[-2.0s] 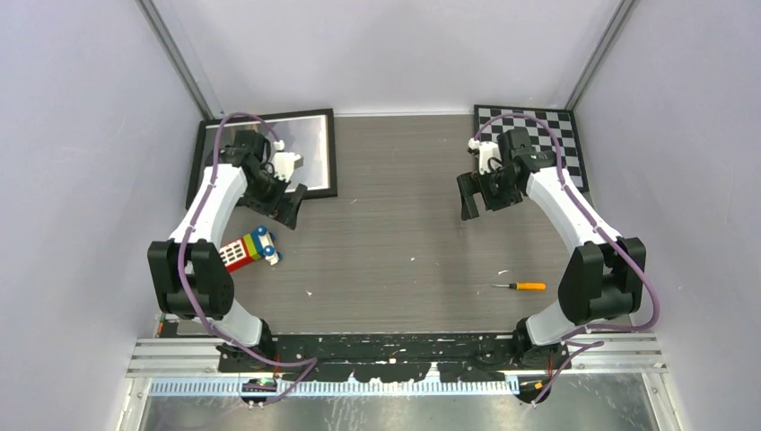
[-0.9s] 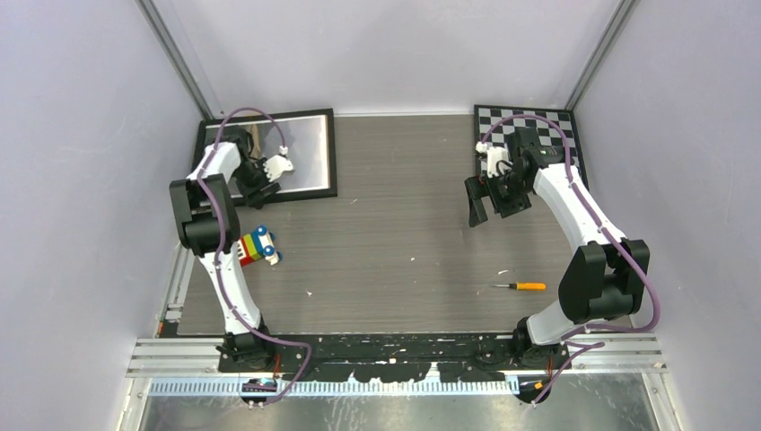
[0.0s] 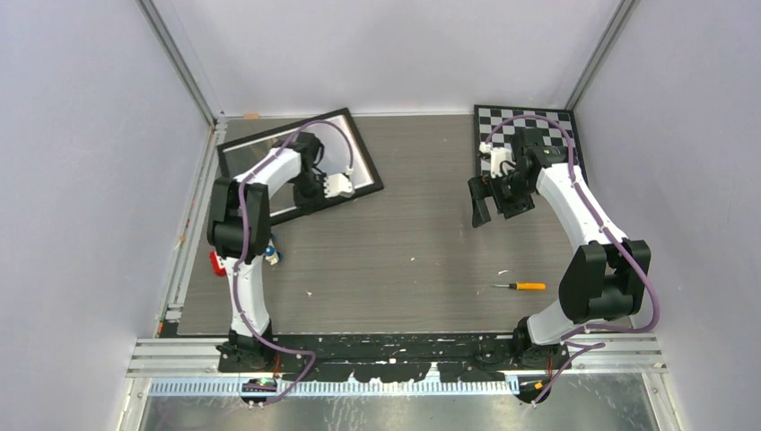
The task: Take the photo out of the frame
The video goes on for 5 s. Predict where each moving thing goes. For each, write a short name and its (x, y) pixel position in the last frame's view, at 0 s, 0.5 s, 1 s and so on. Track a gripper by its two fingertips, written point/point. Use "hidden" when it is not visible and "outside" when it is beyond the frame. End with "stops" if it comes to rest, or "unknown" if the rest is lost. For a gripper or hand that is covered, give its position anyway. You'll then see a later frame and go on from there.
black picture frame with brown backing: (300, 168) (372, 171) (383, 192) (388, 202) (388, 202) (388, 202) (378, 213) (372, 217) (372, 208) stops
robot's left gripper: (310, 207)/(310, 213) (371, 215)/(372, 220) (402, 234)/(404, 238) (368, 184)/(390, 195) (319, 147)/(344, 153) (323, 168)/(346, 173) (316, 190)/(337, 195) (303, 227)/(325, 233) (305, 241)/(328, 244) (314, 236)/(338, 237) (313, 178)/(335, 197)
robot's right gripper: (475, 225)/(504, 217) (482, 222)/(512, 219) (483, 226)/(513, 226) (478, 242)/(507, 243) (460, 262)/(488, 253) (452, 255)/(479, 245) (446, 239)/(473, 229) (443, 223)/(469, 214) (432, 199)/(457, 192) (434, 191)/(461, 187) (441, 166)/(468, 169)

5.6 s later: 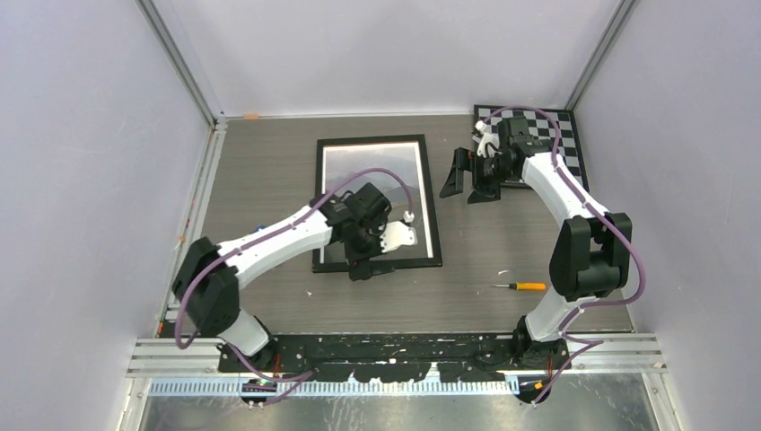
black picture frame with brown backing: (376, 202) (376, 202) (376, 202) (376, 203) (378, 202) (380, 199) (379, 193) (389, 189) (416, 179) (440, 165) (448, 153)
robot's left gripper: (362, 243)/(367, 277) (378, 255)/(379, 284) (384, 259)/(384, 272) (386, 265)/(386, 271) (389, 259)/(390, 266) (391, 251)/(392, 258) (392, 243)/(394, 250) (387, 215)/(401, 246) (348, 192)/(375, 214) (322, 189)/(355, 190) (315, 183)/(344, 171)
robot's right gripper: (442, 195)/(467, 201) (444, 202)/(468, 210) (440, 205)/(462, 216) (435, 209)/(455, 224) (427, 210)/(442, 229) (414, 206)/(423, 226) (418, 212)/(425, 229) (432, 204)/(434, 210) (460, 204)/(466, 207) (477, 190)/(486, 191) (475, 172)/(485, 170)

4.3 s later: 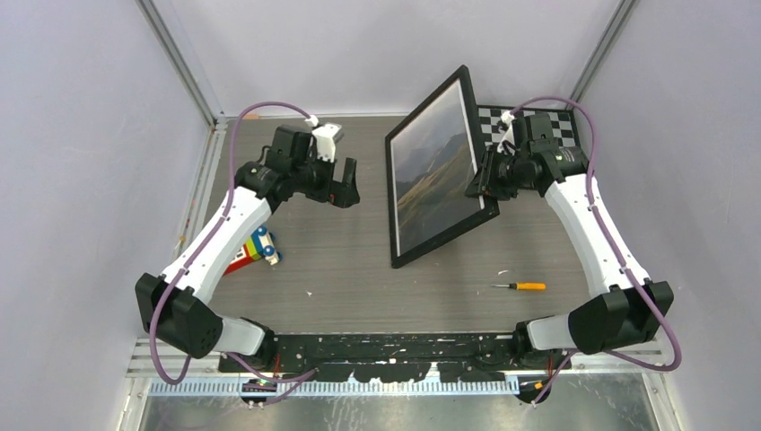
black picture frame with brown backing: (438, 170) (445, 158) (437, 151) (411, 153) (387, 161) (378, 174) (371, 189) (383, 223) (382, 230) (378, 233) (377, 235)
robot's left gripper: (329, 189)/(360, 198) (318, 187)/(349, 179) (310, 174)/(334, 154) (327, 154)/(341, 127) (350, 155)/(364, 129) (355, 159)/(358, 153) (345, 188)/(349, 182) (336, 220)/(340, 216) (332, 226)/(336, 222) (310, 227)/(327, 217) (298, 214)/(322, 206)
robot's right gripper: (470, 193)/(478, 195) (482, 177)/(492, 177) (459, 171)/(468, 165) (430, 177)/(437, 169) (408, 189)/(414, 182) (396, 208)/(404, 196) (377, 245)/(397, 211) (396, 180)/(425, 168) (446, 188)/(470, 190) (456, 193)/(479, 197) (481, 224)/(507, 217)

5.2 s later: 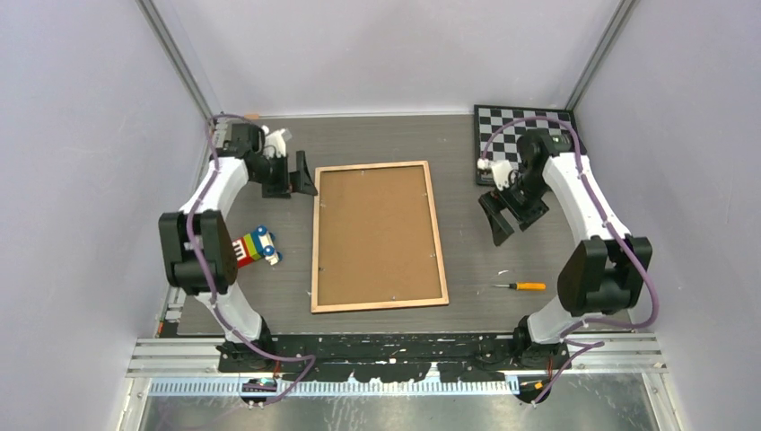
orange-handled screwdriver: (520, 286) (520, 286) (518, 282) (503, 256) (456, 210) (418, 177) (418, 194) (415, 198) (413, 199) (404, 204) (341, 168)
robot's left gripper: (291, 196)/(317, 192) (275, 166)/(305, 169) (265, 157)/(298, 164) (264, 156)/(296, 165) (305, 143)/(327, 176) (385, 187)/(377, 222) (413, 201)/(396, 222) (421, 207)/(405, 219) (418, 206)/(415, 209) (407, 208)/(404, 212) (367, 164)/(370, 170)
robot's right gripper: (497, 244)/(520, 230) (519, 292)/(530, 270) (516, 294)/(519, 278) (497, 246)/(499, 243) (427, 159)/(430, 160) (415, 173)/(418, 177) (413, 197)/(416, 201) (410, 198)/(413, 202) (411, 200)/(413, 205) (411, 177)/(427, 204) (425, 150)/(447, 164)

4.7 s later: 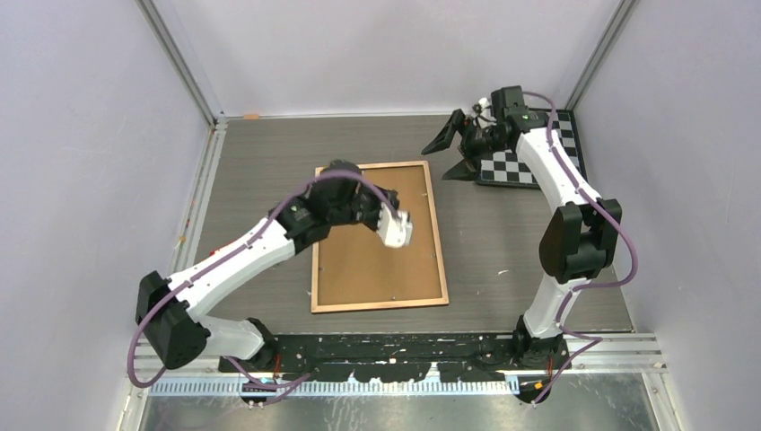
orange-handled screwdriver: hidden (341, 168) (330, 184) (322, 194) stops
robot's left gripper: (396, 194)/(394, 200) (344, 156)/(348, 159) (330, 182)/(333, 185) (323, 185)/(326, 189) (322, 187)/(324, 191) (324, 191)/(326, 195) (322, 191)/(323, 196) (324, 189)/(324, 194) (327, 185)/(328, 190) (329, 188)/(331, 192) (320, 176)/(323, 179)
robot's right gripper: (423, 155)/(441, 177) (428, 158)/(451, 164) (425, 198)/(449, 192) (426, 207)/(451, 203) (422, 202)/(446, 199) stops

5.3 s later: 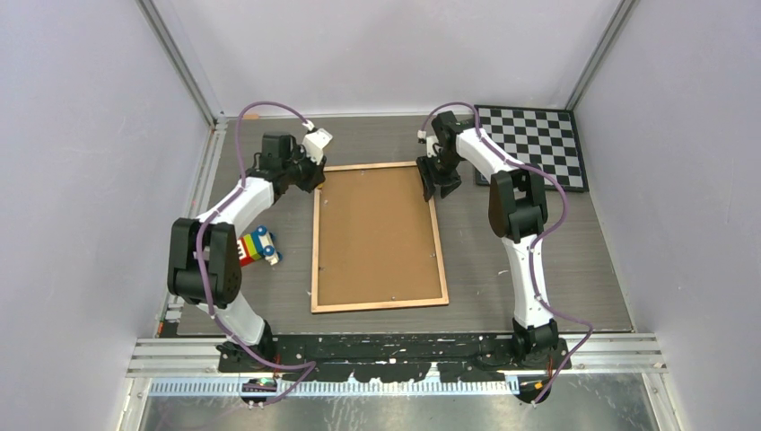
orange-handled screwdriver: (317, 186) (323, 191) (333, 186) (343, 174) (350, 167) (356, 176) (357, 184) (349, 199) (326, 233) (308, 237) (300, 235)
robot's left gripper: (320, 175)/(324, 178) (326, 182)/(330, 185) (332, 177)/(335, 179) (342, 162)/(346, 161) (347, 157)/(350, 156) (346, 174)/(355, 171) (347, 183)/(354, 180) (352, 186)/(354, 186) (324, 225)/(326, 228) (304, 232)/(307, 234) (294, 228)/(298, 229)
robot's right gripper: (426, 201)/(441, 198) (426, 201)/(441, 198) (421, 201)/(438, 197) (371, 181)/(382, 172) (361, 185)/(361, 185) (368, 191)/(368, 191) (368, 199)/(368, 199) (368, 203)/(368, 202) (385, 221)/(392, 202) (392, 262)/(396, 242) (412, 315)/(410, 289)

